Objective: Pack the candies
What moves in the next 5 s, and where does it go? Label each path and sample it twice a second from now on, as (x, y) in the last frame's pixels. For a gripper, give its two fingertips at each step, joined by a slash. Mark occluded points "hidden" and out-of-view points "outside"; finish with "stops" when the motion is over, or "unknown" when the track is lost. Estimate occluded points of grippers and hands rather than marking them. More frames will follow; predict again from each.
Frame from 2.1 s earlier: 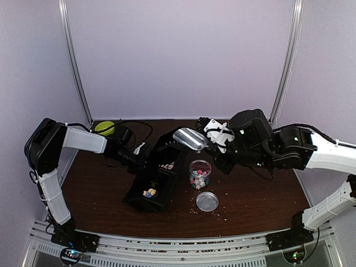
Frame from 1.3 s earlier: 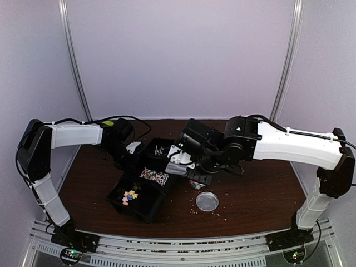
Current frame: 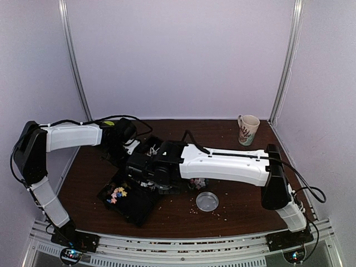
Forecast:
black three-compartment candy bin: (139, 180) (137, 178) (135, 179) (140, 177) (143, 180) (143, 180) (139, 182) (140, 181) (135, 183) (131, 181) (129, 181)
robot's left gripper: (131, 170)/(132, 171) (130, 168)/(132, 168) (128, 169)/(130, 170) (131, 167)/(133, 168) (134, 171)/(135, 171) (134, 171)/(135, 171) (132, 174)/(133, 174) (135, 172)/(137, 172) (131, 174)/(133, 175) (124, 169)/(126, 170) (123, 169)/(124, 170)
robot's right gripper: (173, 176)/(173, 174) (164, 177)/(164, 175) (165, 177)/(165, 175) (167, 175)/(167, 173) (172, 177)/(172, 175) (172, 177)/(172, 175) (166, 181)/(166, 179) (160, 178)/(160, 176) (158, 182)/(158, 180) (151, 182)/(152, 180) (150, 183)/(151, 182)

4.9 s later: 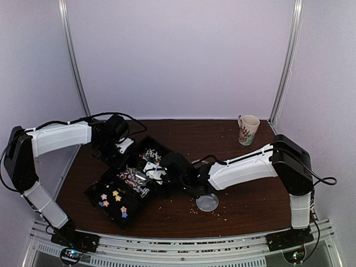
black three-compartment candy bin: (129, 181) (130, 181) (132, 181) (133, 182) (134, 180) (135, 177) stops
metal scoop: (144, 179) (144, 174) (146, 174) (148, 178) (150, 176) (152, 175) (162, 167) (175, 158) (195, 158) (210, 163) (213, 167)
robot's right gripper: (150, 183)/(151, 182) (151, 181)/(152, 180) (149, 185)/(149, 183) (152, 185)/(152, 183) (154, 183)/(155, 182) (158, 181)/(159, 179) (172, 179)/(173, 177) (184, 165)/(185, 163) (204, 164)/(205, 163) (220, 168)/(222, 167) (223, 170)/(224, 168)

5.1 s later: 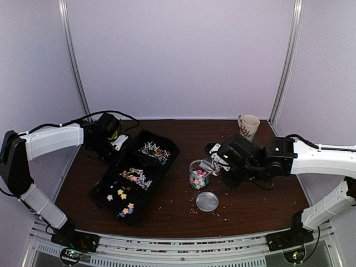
black three-compartment candy bin: (135, 176) (135, 176) (135, 176) (135, 176) (136, 176) (139, 175) (144, 175) (139, 182) (135, 186) stops
metal scoop: (213, 167) (213, 170) (213, 170) (212, 168) (212, 166) (209, 160) (198, 155) (176, 173) (160, 187) hidden hidden
robot's left gripper: (123, 167)/(125, 167) (123, 167)/(125, 167) (123, 167)/(125, 167) (123, 167)/(125, 167) (124, 167)/(125, 167) (128, 169)/(129, 169) (138, 172)/(139, 172) (130, 176)/(131, 176) stops
robot's right gripper: (223, 171)/(224, 169) (223, 174)/(224, 172) (224, 172)/(225, 170) (224, 171)/(225, 170) (224, 165)/(225, 163) (223, 159)/(224, 157) (211, 154)/(212, 152) (190, 171)/(191, 169) (175, 182)/(175, 180) (165, 186)/(164, 184) (161, 188)/(160, 187)

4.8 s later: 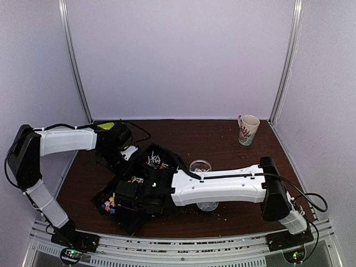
black three-compartment candy bin: (135, 187) (134, 188) (132, 188) (131, 188) (130, 184) (134, 178) stops
metal scoop: hidden hidden (139, 185) (137, 184) (134, 182) (136, 179) (140, 176) (143, 177) (146, 176) (150, 174) (153, 172)
robot's left gripper: (129, 177)/(131, 178) (129, 178)/(130, 179) (127, 176)/(128, 177) (127, 176)/(128, 177) (124, 173)/(125, 174) (125, 170)/(126, 170) (126, 167)/(127, 168) (125, 169)/(126, 169) stops
robot's right gripper: (162, 187)/(161, 185) (158, 194)/(157, 191) (155, 188)/(156, 186) (145, 186)/(146, 185) (145, 188)/(146, 186) (145, 185)/(146, 184) (145, 183)/(146, 182) (147, 182)/(148, 181) (154, 180)/(156, 179) (157, 180)/(159, 179) (161, 180)/(162, 179)

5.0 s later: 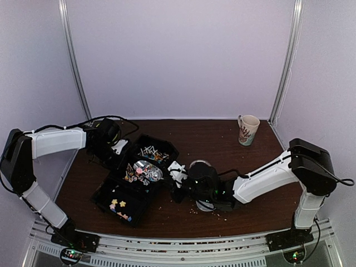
metal scoop: (154, 172) (167, 163) (183, 156) (204, 162) (214, 165) (213, 169) (212, 171) (212, 172) (213, 172) (212, 170) (210, 168)
robot's right gripper: (161, 181)/(163, 179) (168, 170)/(170, 169) (193, 166)/(194, 164) (214, 171)/(215, 170) (223, 170)/(225, 169) (222, 174)/(223, 173) (222, 175)/(224, 174) (223, 174)/(224, 172) (224, 172)/(226, 170) (224, 167)/(225, 165) (222, 166)/(223, 164)

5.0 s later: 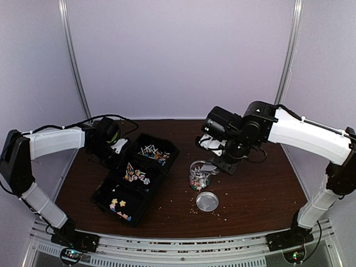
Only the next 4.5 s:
black three-compartment candy bin: (136, 179) (137, 180) (146, 184) (146, 187) (144, 189) (140, 193) (137, 191) stops
metal scoop: (210, 167) (203, 156) (195, 146) (195, 147) (192, 154) (182, 166) (168, 171) (162, 170) (158, 168) (155, 167)
robot's left gripper: (124, 170)/(126, 171) (126, 171)/(128, 171) (136, 177)/(137, 178) (144, 186)/(145, 185) (134, 183)/(136, 184) (130, 184)/(131, 184) (127, 180)/(128, 181) stops
robot's right gripper: (222, 166)/(223, 164) (214, 157)/(215, 156) (207, 148)/(208, 146) (206, 144)/(207, 142) (204, 155)/(205, 153) (192, 164)/(193, 162) (187, 170)/(187, 168) (180, 172)/(180, 170) (171, 171)/(172, 169) (160, 172)/(161, 170)

